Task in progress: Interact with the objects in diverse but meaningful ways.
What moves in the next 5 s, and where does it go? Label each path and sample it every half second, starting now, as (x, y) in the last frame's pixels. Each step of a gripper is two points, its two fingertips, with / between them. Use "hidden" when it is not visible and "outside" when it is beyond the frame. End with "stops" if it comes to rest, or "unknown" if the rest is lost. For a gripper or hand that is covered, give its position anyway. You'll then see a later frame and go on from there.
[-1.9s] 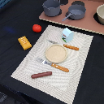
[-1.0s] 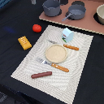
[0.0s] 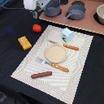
red tomato: (37, 28) (37, 28) (37, 28) (37, 28) (37, 28) (37, 28) (40, 25) (45, 21) (51, 22) (54, 29) (57, 37)
gripper: (37, 15)/(44, 7) (37, 21)/(42, 13) (36, 26)/(41, 19) (34, 29)/(39, 22) (34, 31)/(39, 24) (35, 31)/(38, 26) (37, 28)/(40, 24) (43, 21)/(46, 17) (48, 25)/(52, 20) (52, 32)/(56, 27) (53, 39)/(57, 34)

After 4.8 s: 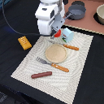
red tomato: (56, 33) (57, 43) (57, 48) (58, 49) (58, 50) stops
gripper: (53, 36)/(57, 31) (53, 45)/(57, 40) (54, 53)/(59, 47) (54, 53)/(59, 45) (52, 44)/(60, 34) (47, 29)/(57, 19) (42, 17)/(52, 8) (42, 7)/outside outside outside outside

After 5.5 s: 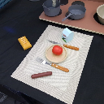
gray two-handled pot: (52, 8) (52, 8) (52, 8) (52, 8) (52, 8) (53, 8) (56, 6) (55, 6) (50, 12) (43, 20) (38, 24)
gripper: (55, 3)/outside (55, 7)/outside (54, 9)/(56, 2) (54, 12)/(56, 4) (54, 13)/(55, 7) (55, 12)/(55, 10) (55, 10)/(55, 10) (52, 9)/(52, 9) (46, 15)/(46, 15) (37, 26)/(37, 25) (32, 29)/(32, 29)

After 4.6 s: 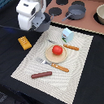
gray two-handled pot: (41, 22) (37, 25) (36, 26) (35, 28) stops
gripper: (35, 27)/(35, 27) (31, 30)/(32, 29) (29, 32)/(32, 28) (28, 26)/(35, 18) (21, 26)/(31, 18) (17, 33)/(27, 24) (17, 36)/(28, 28) (17, 39)/(29, 32) (18, 42)/(29, 36) (19, 45)/(30, 39) (21, 45)/(30, 40)

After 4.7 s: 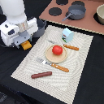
yellow rectangular pastry: (25, 43) (23, 42) (22, 42) (22, 42) (27, 48) (28, 56) (27, 61) (27, 63) stops
gripper: (19, 46)/(30, 39) (22, 44)/(29, 40) (19, 44)/(26, 40) (17, 43)/(26, 39) (23, 48)/(32, 44) (23, 57)/(32, 54) (21, 63)/(30, 60) (21, 62)/(34, 57) (17, 53)/(34, 47) (20, 47)/(38, 40) (23, 45)/(39, 35)

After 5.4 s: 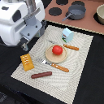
brown sausage: (42, 75) (42, 75) (42, 75) (42, 75) (42, 75) (42, 75) hidden (42, 75) (42, 75) (42, 74) (43, 73)
gripper: (26, 46)/(37, 34) (31, 49)/(33, 36) (35, 52)/(35, 39) (41, 59)/(40, 45) (46, 68)/(45, 53) (46, 76)/(45, 60) (44, 77)/(44, 62) (40, 80)/(40, 66) (39, 81)/(40, 66) (39, 79)/(39, 70) (39, 76)/(39, 73)

